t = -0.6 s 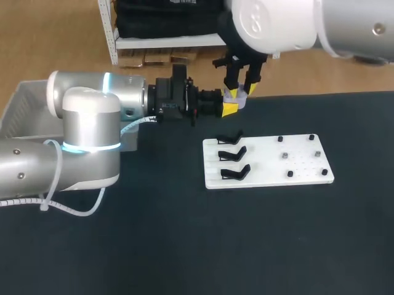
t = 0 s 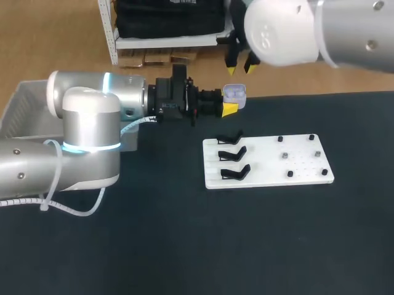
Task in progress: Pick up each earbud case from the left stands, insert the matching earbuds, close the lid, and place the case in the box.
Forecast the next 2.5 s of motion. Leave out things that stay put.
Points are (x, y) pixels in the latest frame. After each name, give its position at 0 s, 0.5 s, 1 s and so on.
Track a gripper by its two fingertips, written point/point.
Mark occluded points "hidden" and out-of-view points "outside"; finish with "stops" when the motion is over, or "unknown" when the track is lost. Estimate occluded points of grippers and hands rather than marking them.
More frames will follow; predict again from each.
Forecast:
purple earbud case: (235, 97) (235, 97) (235, 99) (220, 90) (162, 93) (104, 97)
robot's left gripper: (236, 99)/(237, 106) (236, 99)/(237, 106) (236, 99)/(237, 106) (220, 90)/(222, 97) (146, 72)/(148, 79) (93, 93)/(97, 99)
robot's right gripper: (234, 74)/(247, 72) (234, 82)/(247, 81) (235, 79)/(249, 78) (244, 64)/(275, 74) (246, 68)/(282, 80) (247, 68)/(282, 80)

